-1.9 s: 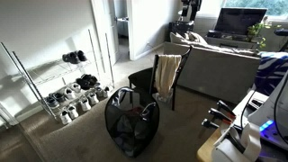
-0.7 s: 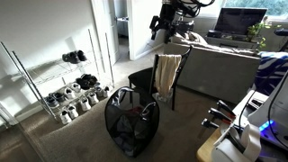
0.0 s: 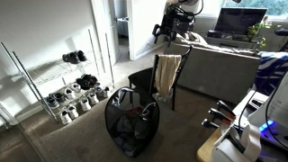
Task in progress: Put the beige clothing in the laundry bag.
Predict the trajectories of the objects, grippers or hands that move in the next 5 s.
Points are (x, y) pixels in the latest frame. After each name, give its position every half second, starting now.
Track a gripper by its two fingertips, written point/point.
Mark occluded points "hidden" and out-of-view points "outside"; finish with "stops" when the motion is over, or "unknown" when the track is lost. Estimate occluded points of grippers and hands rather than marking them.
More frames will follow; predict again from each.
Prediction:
gripper: (168, 47)/(156, 44) (171, 53)/(159, 52) (174, 61)/(162, 61) (170, 59)/(159, 57) (175, 58)/(164, 58) (177, 56)/(166, 57) (171, 56)/(160, 57) (171, 58)/(160, 59) (171, 58)/(160, 59) (170, 55)/(160, 56) (175, 56)/(164, 57)

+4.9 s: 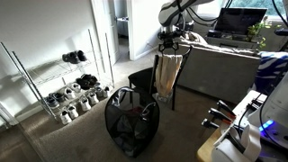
beige clothing: (167, 73) (167, 74) (166, 74) (169, 73) (169, 73) (168, 74) (168, 74) (168, 74) (169, 69) (172, 62) (174, 59)
gripper: (175, 56)/(164, 57) (175, 60)/(164, 59) (172, 60)/(166, 59) (174, 55)/(167, 53) (173, 53)/(171, 53) (175, 59)/(170, 58) (174, 61)/(168, 60) (173, 61)/(171, 61) (173, 56)/(173, 56) (177, 48)/(177, 48) (179, 45)/(179, 45)

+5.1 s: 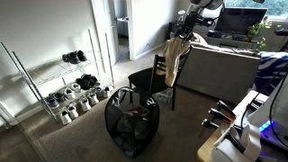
beige clothing: (175, 59) (178, 56) (182, 53) (190, 49) (194, 53) (189, 69) (181, 79) (178, 77) (180, 75) (180, 74) (173, 69)
gripper: (179, 44)/(179, 44) (186, 39)/(186, 39) (191, 36)/(191, 36) (202, 27)/(202, 27) (205, 26)/(205, 26) (198, 44)/(198, 44) (187, 56)/(187, 56) (183, 54)/(183, 54) (184, 54)/(184, 54) (185, 54)/(185, 54) (176, 48)/(176, 48)

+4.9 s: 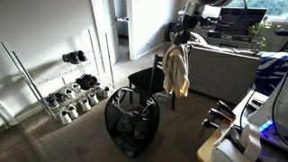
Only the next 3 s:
beige clothing: (176, 70) (156, 62) (152, 58) (142, 55) (137, 57) (135, 85) (133, 117)
gripper: (179, 50)/(179, 50) (163, 37)/(163, 37) (157, 34)/(157, 34) (145, 31)/(145, 31) (139, 35)/(139, 35) (137, 35)/(134, 36) (141, 34)/(134, 37)

